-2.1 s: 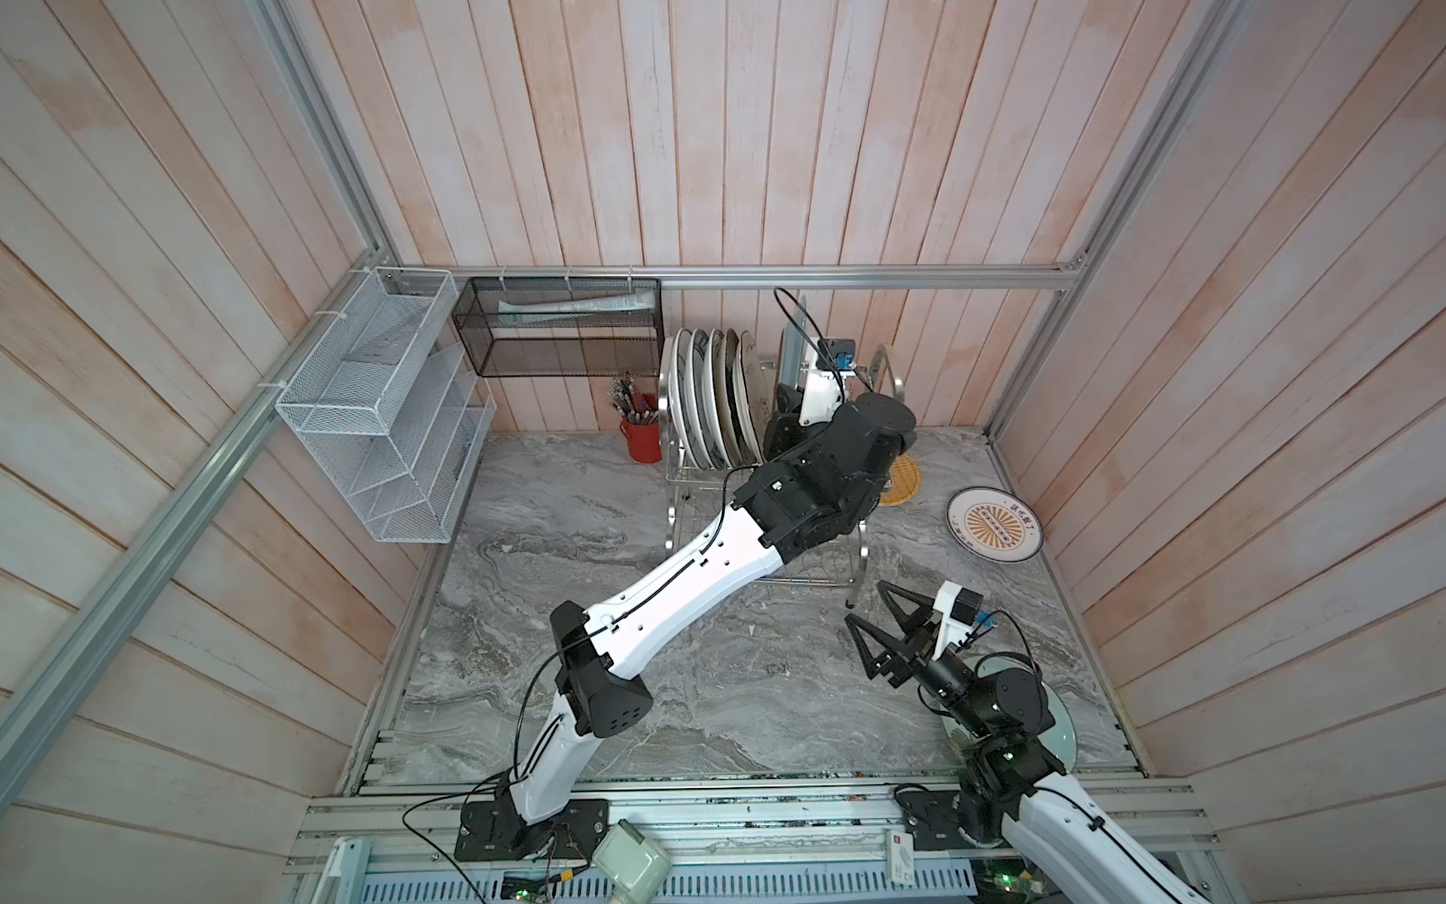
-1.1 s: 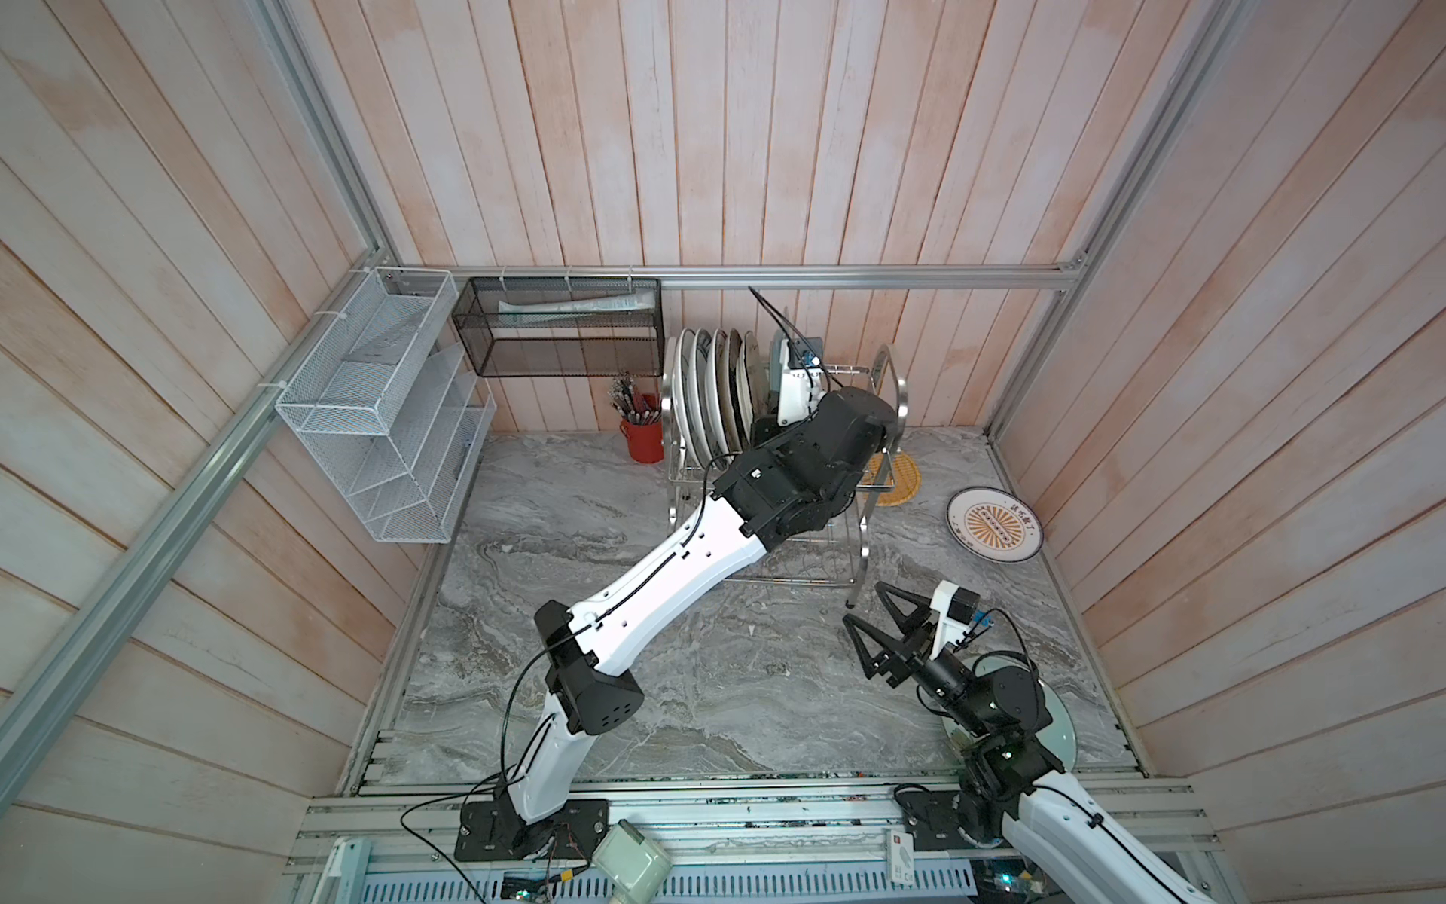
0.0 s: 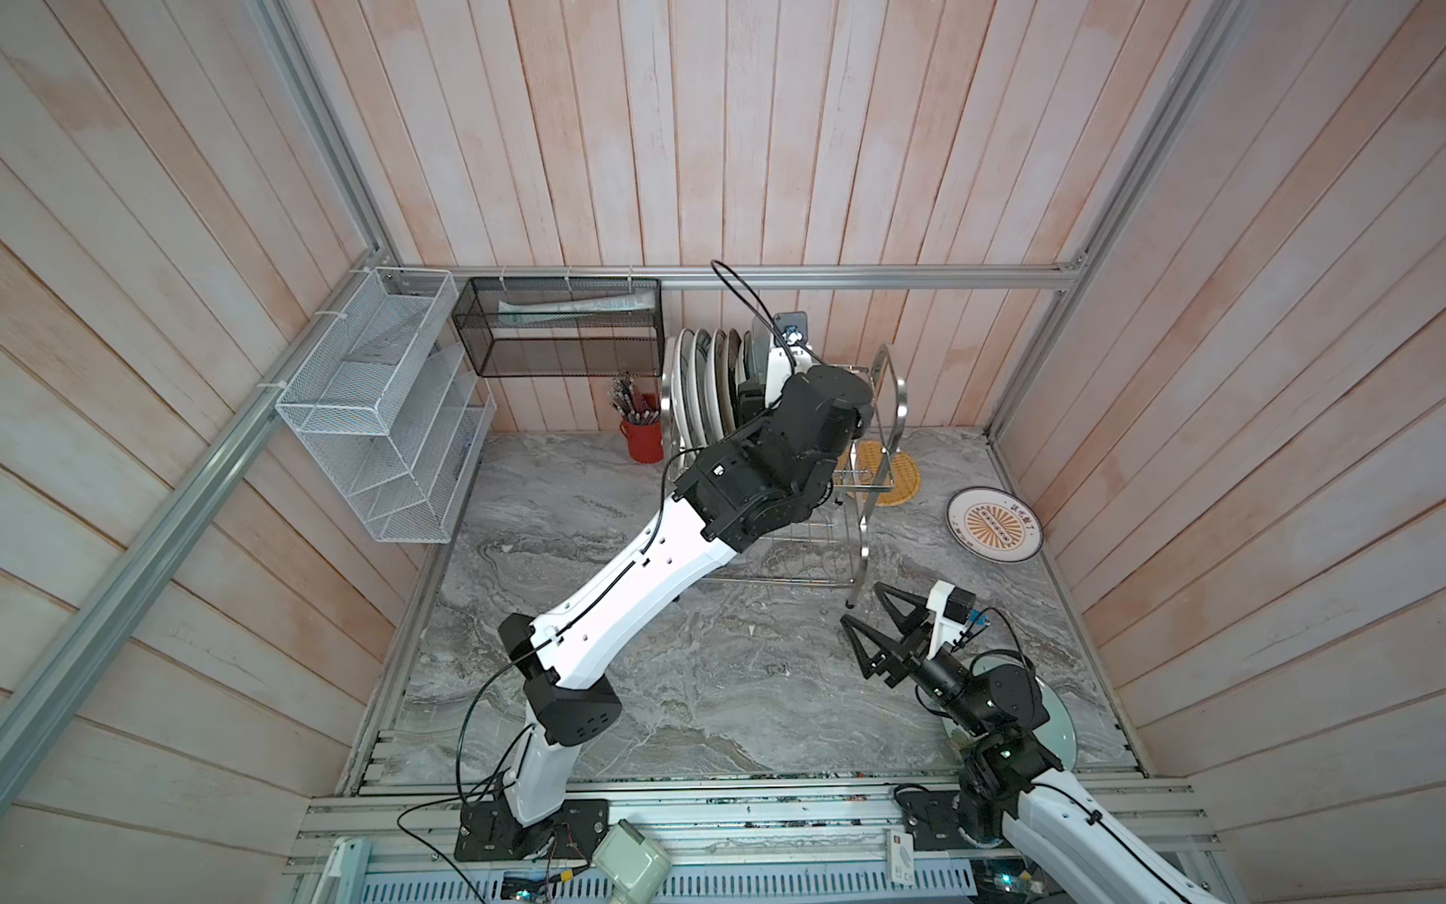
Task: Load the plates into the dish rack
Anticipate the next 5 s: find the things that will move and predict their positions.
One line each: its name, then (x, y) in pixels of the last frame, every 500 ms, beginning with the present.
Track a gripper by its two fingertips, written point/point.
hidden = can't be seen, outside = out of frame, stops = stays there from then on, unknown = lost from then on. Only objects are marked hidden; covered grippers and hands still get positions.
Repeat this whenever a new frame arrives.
chrome dish rack with plates: (782, 468) (782, 468) (782, 468) (782, 468) (782, 468) (780, 468) (768, 471) (744, 482) (724, 494) stops
large grey-green plate: (764, 395) (765, 395) (766, 395) (766, 395) (766, 395) (764, 395) (752, 399) (728, 410) (709, 422) stops
robot's left gripper: (758, 377)/(810, 373) (749, 378)/(828, 383) (613, 528)/(681, 535) (628, 580)/(672, 576) (652, 545)/(681, 542) (667, 539)/(679, 537) (670, 540)/(676, 539) (636, 554)/(642, 554) (614, 567)/(625, 566) (592, 563)/(640, 546) (598, 573)/(645, 579)
robot's right gripper: (844, 617)/(875, 586) (845, 615)/(877, 585) (859, 574)/(902, 572) (849, 577)/(894, 581) (841, 555)/(875, 557) (851, 548)/(867, 549) (846, 548)/(854, 548) (817, 564)/(825, 563) (798, 580)/(812, 580) (819, 558)/(869, 566) (917, 587)/(962, 620)

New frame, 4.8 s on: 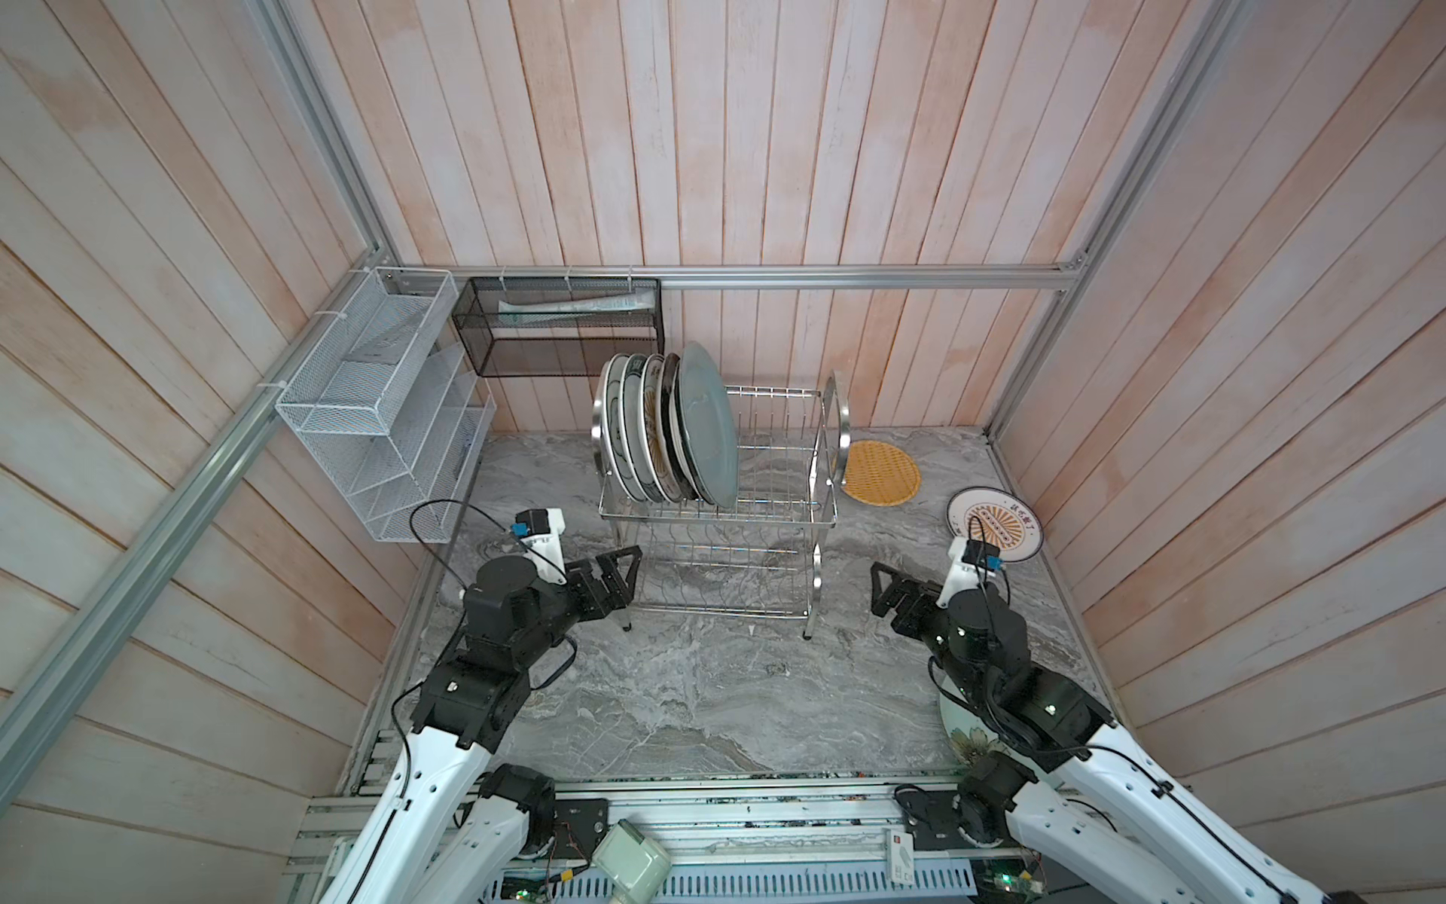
mint green flower plate: (1008, 723) (1008, 723) (1008, 723) (1010, 723) (969, 688) (935, 659) (935, 658) (933, 656) (902, 632) (882, 615) (879, 611)
robot's left gripper: (591, 562)/(639, 552) (629, 599)/(667, 623) (639, 602)/(674, 626) (645, 605)/(679, 629) (644, 604)/(678, 627) stops
robot's right gripper: (875, 566)/(926, 584) (945, 623)/(987, 672) (958, 644)/(993, 699) (931, 633)/(963, 682) (902, 605)/(928, 649) (855, 561)/(881, 597) (957, 552)/(983, 597) (985, 633)/(1006, 689) (936, 626)/(954, 666) (906, 635)/(914, 656) (910, 646)/(911, 652)

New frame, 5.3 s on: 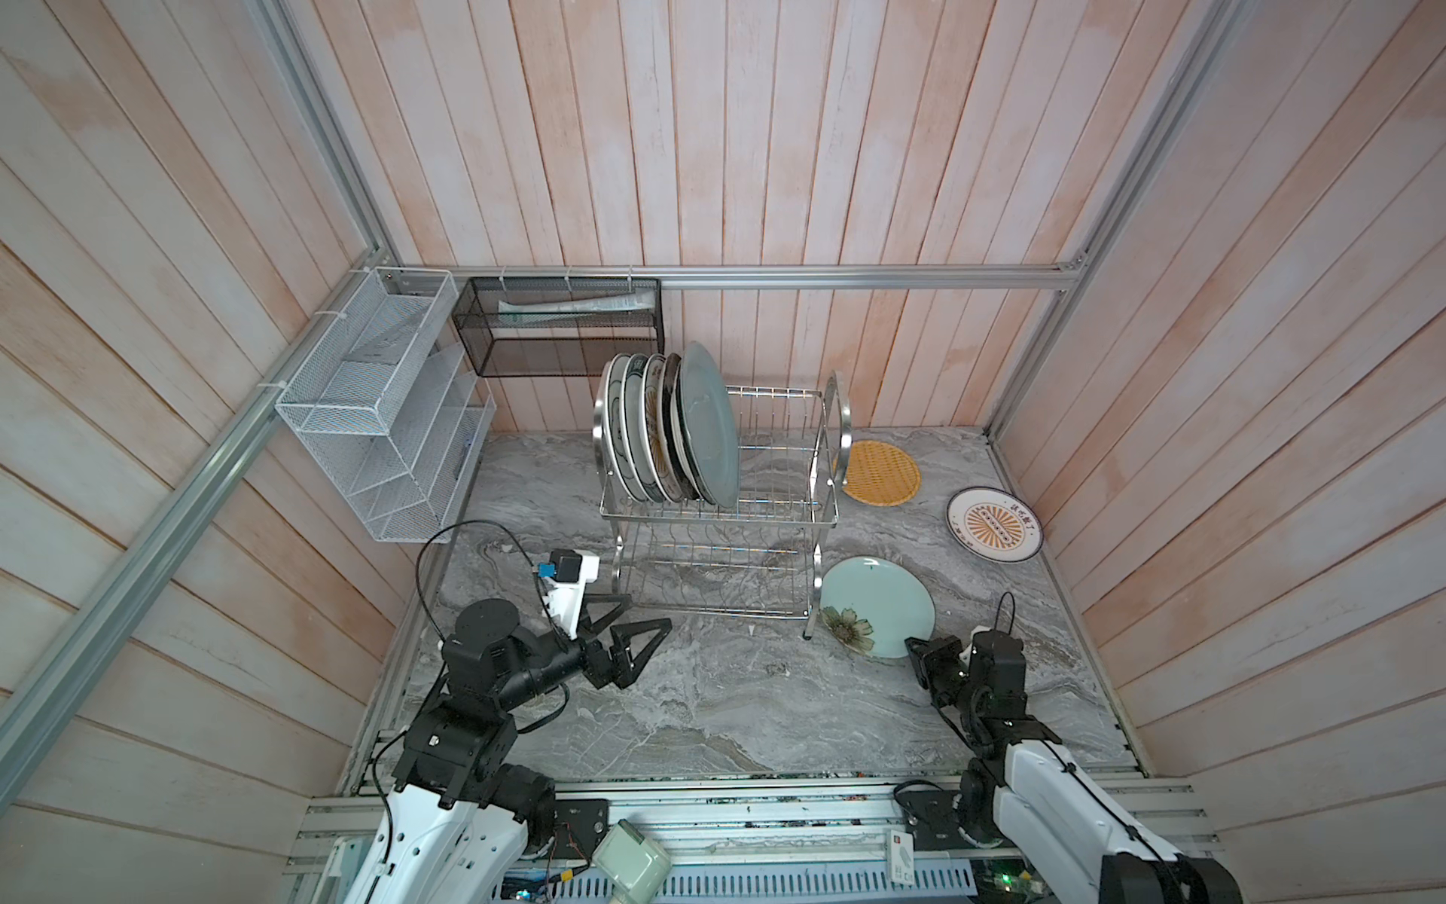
mint green flower plate: (877, 608) (911, 588) (906, 574) (901, 585) (896, 597) (894, 604) (893, 604) (860, 636) (817, 617) (804, 514) (790, 412)
robot's left gripper: (633, 599)/(670, 624) (622, 600)/(664, 612) (634, 596)/(671, 605) (760, 659)/(803, 674) (834, 639)/(869, 638) (849, 627)/(863, 622) (854, 616)/(858, 614) (811, 650)/(815, 649) (763, 630)/(767, 630) (781, 551)/(786, 553) (777, 426)/(784, 426)
robot's right gripper: (909, 642)/(910, 645) (942, 625)/(943, 629) (945, 614)/(945, 617) (941, 630)/(942, 634) (937, 641)/(938, 644) (936, 647)/(937, 650) (937, 628)/(940, 649) (940, 575)/(952, 617) (915, 583)/(937, 617) (888, 593)/(911, 607) (869, 604)/(895, 587)

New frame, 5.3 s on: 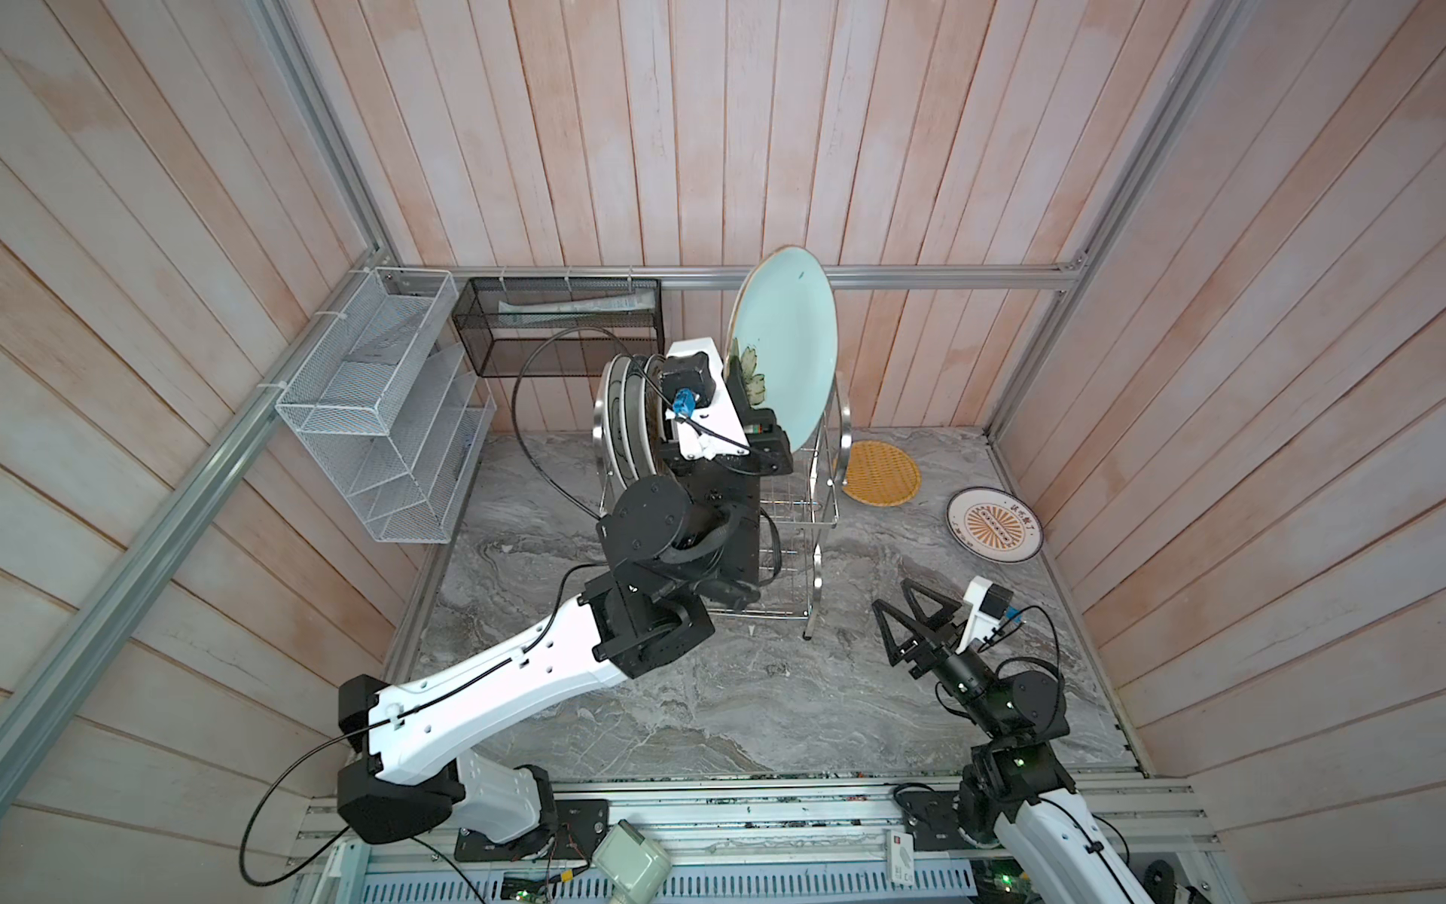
mint green flower plate: (782, 350) (772, 375) (761, 397) (747, 406) (742, 413) (754, 413) (770, 406) (767, 403) (760, 406) (754, 412) (748, 418)
robot's left gripper: (728, 362)/(735, 361) (728, 365)/(735, 365) (736, 375)/(742, 376) (726, 390)/(731, 390) (721, 393)/(726, 394) (736, 398)/(741, 399) (749, 386)/(754, 387) (758, 379)/(762, 379) (753, 383)/(758, 384) (745, 387)/(750, 387) (739, 397)/(743, 397)
robot's right gripper: (877, 601)/(903, 582) (864, 616)/(887, 586) (851, 624)/(874, 592) stops

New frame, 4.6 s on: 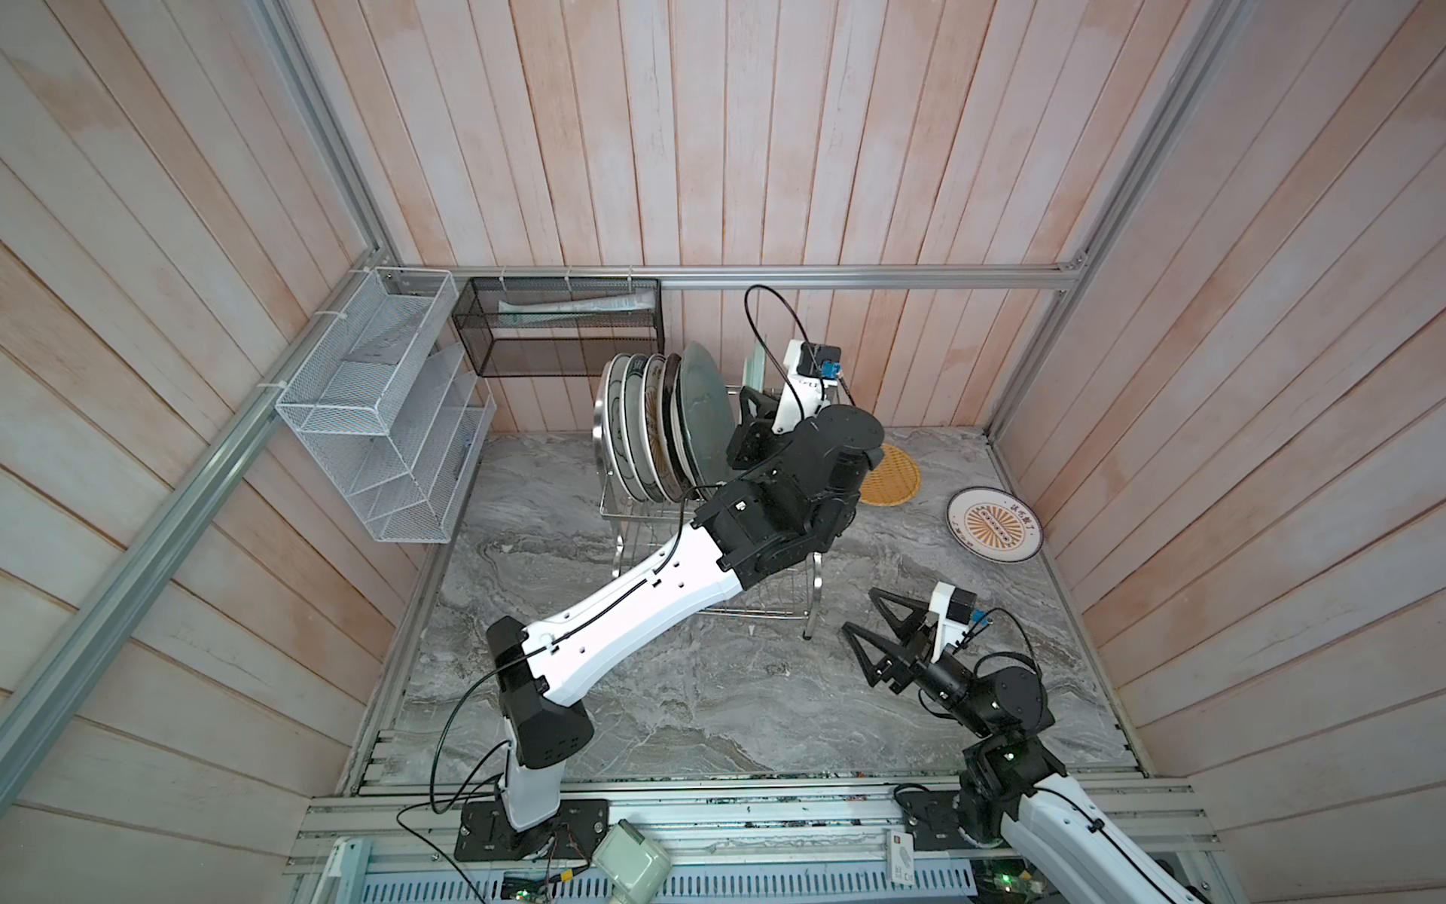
robot's left gripper: (745, 389)/(749, 390) (734, 395)/(738, 396) (731, 406)/(735, 406) (728, 407)/(739, 407) (734, 402)/(741, 402) (732, 405)/(744, 406) (728, 407)/(751, 409) (712, 399)/(746, 402) (662, 387)/(716, 389) (651, 518)/(710, 552) (658, 622)/(704, 667)
robot's right gripper: (846, 624)/(870, 592) (846, 624)/(871, 592) (846, 624)/(871, 592) (846, 624)/(871, 592) (846, 624)/(871, 592) (846, 624)/(871, 592) (846, 625)/(870, 592) (846, 625)/(870, 592) (855, 627)/(878, 591) (917, 601)/(935, 556) (921, 511)/(966, 530)

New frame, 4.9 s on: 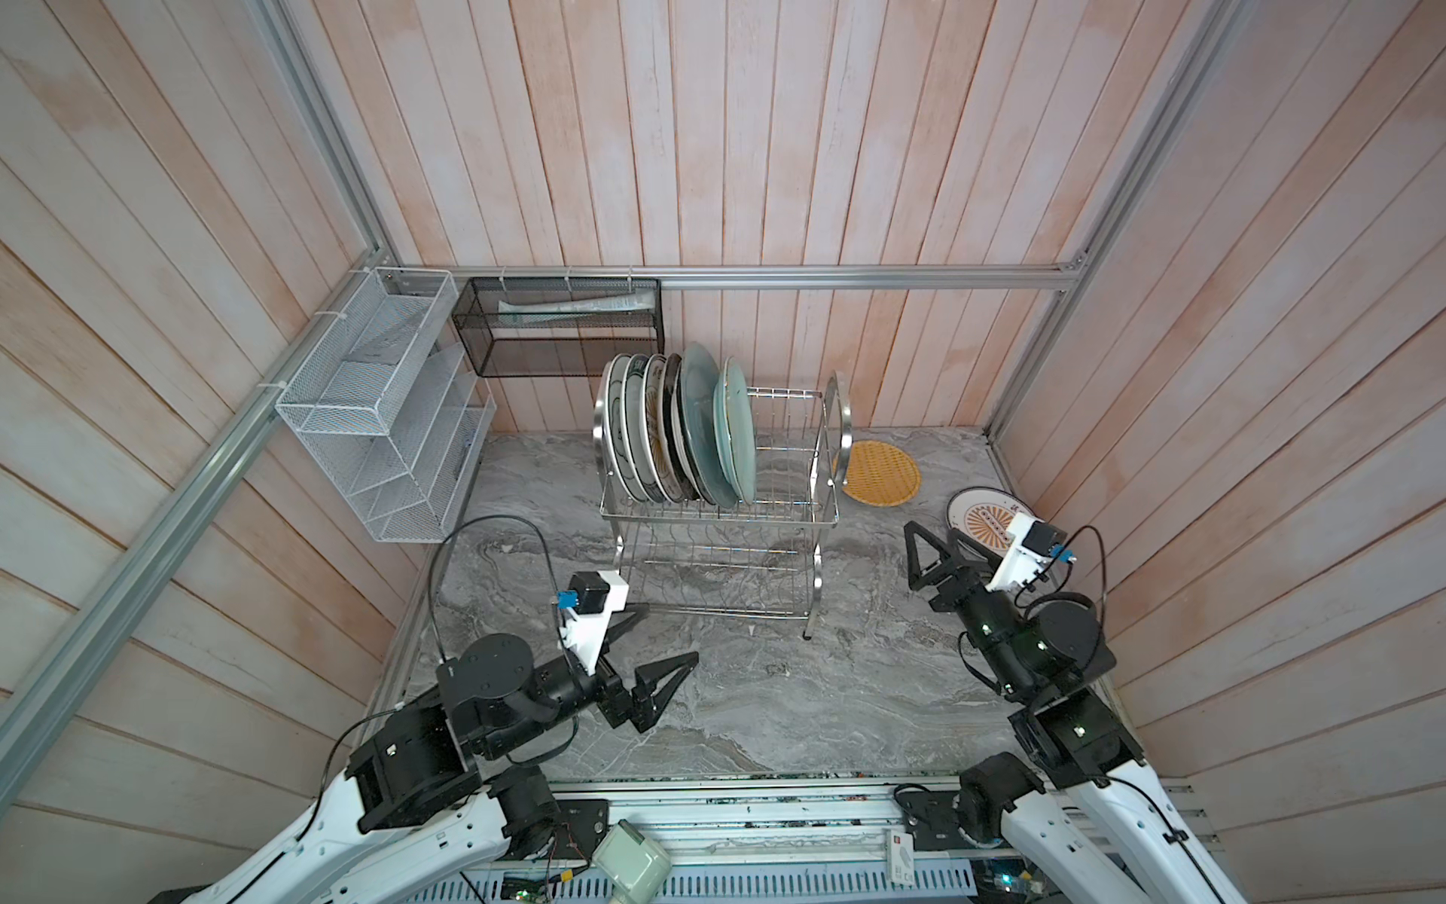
white plate with orange sunburst: (994, 524) (994, 524) (994, 524) (994, 524) (994, 522) (985, 516) (969, 509) (947, 513) (922, 546) (897, 579) (879, 588)
robot's left gripper: (652, 609)/(698, 657) (622, 620)/(672, 651) (583, 616)/(635, 636) (609, 620)/(662, 645) (618, 612)/(671, 633) (615, 608)/(667, 627) (608, 604)/(662, 620) (610, 603)/(664, 617) (675, 630)/(712, 635) (762, 645)/(800, 656) (807, 623)/(844, 626)
robot's right gripper: (910, 523)/(950, 531) (995, 539)/(1017, 586) (1017, 545)/(1025, 584) (1010, 539)/(1013, 567) (1010, 541)/(1010, 557) (1005, 546)/(1005, 548) (991, 515)/(991, 518) (973, 565)/(973, 568) (938, 616)/(938, 619) (928, 618)/(929, 620) (912, 624)/(913, 627)

